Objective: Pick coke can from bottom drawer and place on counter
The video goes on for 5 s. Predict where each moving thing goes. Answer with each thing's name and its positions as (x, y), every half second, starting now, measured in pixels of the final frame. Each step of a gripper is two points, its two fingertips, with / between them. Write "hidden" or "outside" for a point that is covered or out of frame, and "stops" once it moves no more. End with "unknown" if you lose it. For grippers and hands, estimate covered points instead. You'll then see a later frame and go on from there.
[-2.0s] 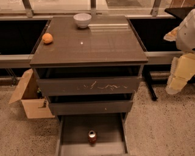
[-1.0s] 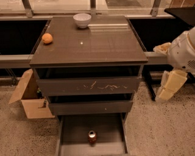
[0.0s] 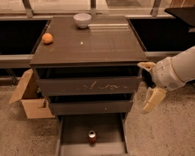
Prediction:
robot gripper: (138, 64)/(144, 112) (131, 73)/(135, 118) (123, 83)/(123, 125) (115, 91)/(116, 132) (113, 93)/(113, 133) (114, 98)/(115, 136) (114, 104)/(116, 141) (111, 110)/(114, 145) (109, 114)/(112, 147) (107, 116)/(112, 148) (105, 119)/(110, 149)

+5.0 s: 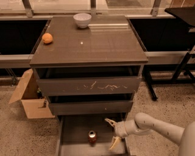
red coke can: (92, 137) (92, 137) (92, 137) (92, 137) (92, 137) (92, 137) (92, 137) (92, 136) (92, 136) (93, 135) (94, 134)
robot gripper: (105, 119)/(110, 149) (103, 121)/(107, 150) (102, 121)/(106, 150) (101, 121)/(104, 149) (100, 122)/(102, 149) (98, 122)/(100, 148) (97, 122)/(97, 147) (95, 124)/(94, 144) (93, 127)/(92, 141) (92, 128)/(91, 139) (93, 127)/(93, 138)

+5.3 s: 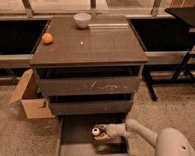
red coke can: (96, 133) (97, 132) (99, 130) (101, 128) (101, 127) (102, 126) (103, 123) (104, 120) (104, 118) (106, 114) (111, 106)
robot gripper: (94, 126)/(94, 138) (95, 125)/(95, 137) (97, 123)/(98, 135) (99, 120)/(101, 133) (100, 119)/(102, 133) (100, 118)/(102, 132) (100, 114)/(103, 129) (100, 111)/(103, 127) (101, 110)/(104, 126) (103, 105)/(106, 121) (108, 97)/(111, 113)

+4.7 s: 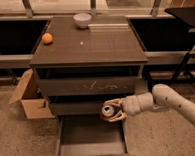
red coke can: (107, 112) (113, 103) (120, 93) (124, 88) (127, 78) (130, 66) (133, 57) (128, 48) (124, 43) (122, 39) (122, 36)
robot gripper: (104, 104)/(106, 120) (111, 94)/(114, 110) (118, 83)/(122, 100) (121, 78)/(124, 94) (123, 68)/(127, 85) (127, 56)/(130, 73) (130, 47)/(133, 64) (125, 37)/(128, 55) (123, 31)/(122, 48) (121, 26)/(118, 43) (122, 25)/(118, 38)

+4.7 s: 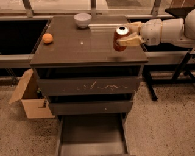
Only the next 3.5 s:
red coke can: (121, 38) (123, 35) (124, 35) (125, 36) (125, 37) stops
robot gripper: (121, 26)/(117, 41) (123, 25)/(119, 36) (124, 25)/(120, 34) (124, 27)/(120, 34) (124, 29)/(120, 34) (123, 29)/(120, 35) (123, 29)/(119, 36) (123, 27)/(119, 38)

